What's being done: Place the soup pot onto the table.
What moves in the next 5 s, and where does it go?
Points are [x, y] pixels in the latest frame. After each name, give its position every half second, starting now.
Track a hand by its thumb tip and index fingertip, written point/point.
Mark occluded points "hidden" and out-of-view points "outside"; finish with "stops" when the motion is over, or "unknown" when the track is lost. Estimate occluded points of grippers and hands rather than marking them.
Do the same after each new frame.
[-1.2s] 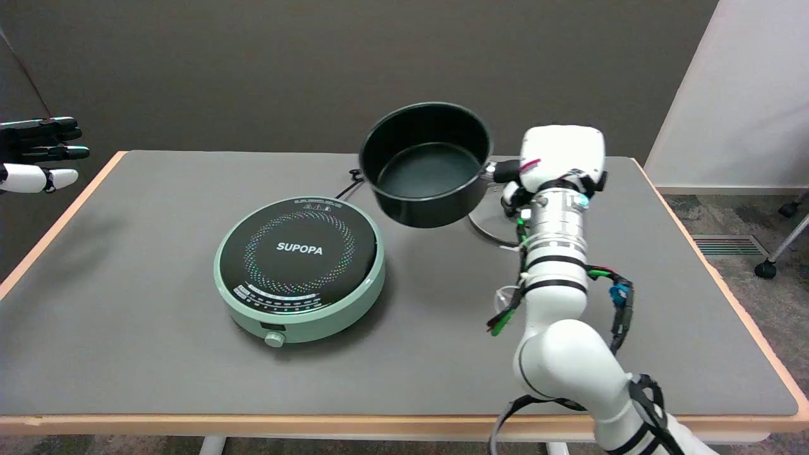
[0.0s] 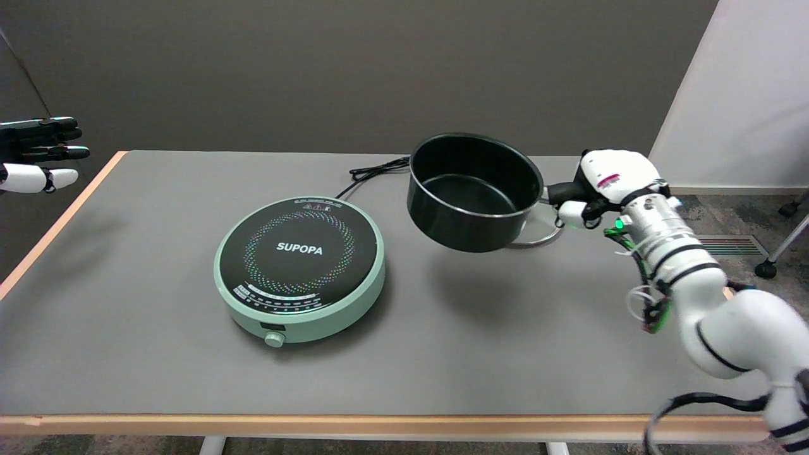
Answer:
black soup pot with handle: [483, 192] [501, 228] [506, 264] [504, 287] [530, 281] [574, 263] [590, 265] [589, 272] [588, 278] stops
right robot hand: [560, 206]/[575, 200] [581, 231]/[594, 223] [588, 255]/[599, 245] [584, 270]/[594, 259] [606, 270]/[617, 259] [650, 264]/[662, 254] [667, 273]/[680, 263] [664, 283]/[678, 273] [661, 293]/[675, 283] stops

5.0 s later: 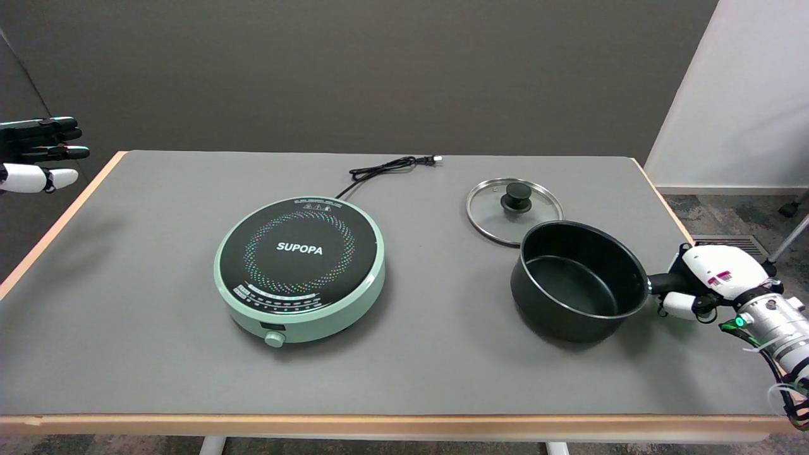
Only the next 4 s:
right robot hand: [664, 298]/[678, 288] [656, 301]/[670, 281] [652, 327]/[661, 262] [657, 311]/[671, 198] [646, 277]/[674, 127] [603, 218]/[651, 66] [560, 170]/[616, 36] [528, 136]/[582, 21] [497, 102]/[547, 6]

